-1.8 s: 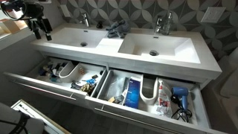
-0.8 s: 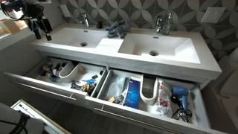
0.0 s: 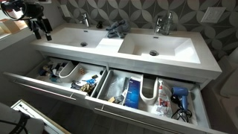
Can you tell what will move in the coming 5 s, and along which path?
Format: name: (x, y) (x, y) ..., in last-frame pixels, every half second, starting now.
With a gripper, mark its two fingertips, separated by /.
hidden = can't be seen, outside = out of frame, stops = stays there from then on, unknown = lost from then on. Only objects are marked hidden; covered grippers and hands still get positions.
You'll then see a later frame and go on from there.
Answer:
gripper: (50, 40)/(41, 39) (50, 40)/(41, 39) (50, 40)/(41, 39) (40, 31)/(30, 32) (27, 10)/(20, 17) outside/(20, 8) outside/(20, 8) outside/(20, 8) outside/(20, 8) outside/(20, 8) outside/(19, 2)

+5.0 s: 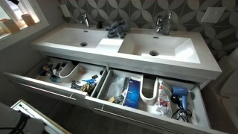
gripper: outside/(19, 2) outside outside outside outside outside outside outside outside outside outside

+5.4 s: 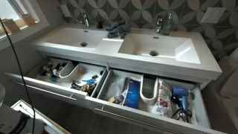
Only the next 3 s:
gripper: outside outside outside outside outside outside (14, 18)/(4, 18)

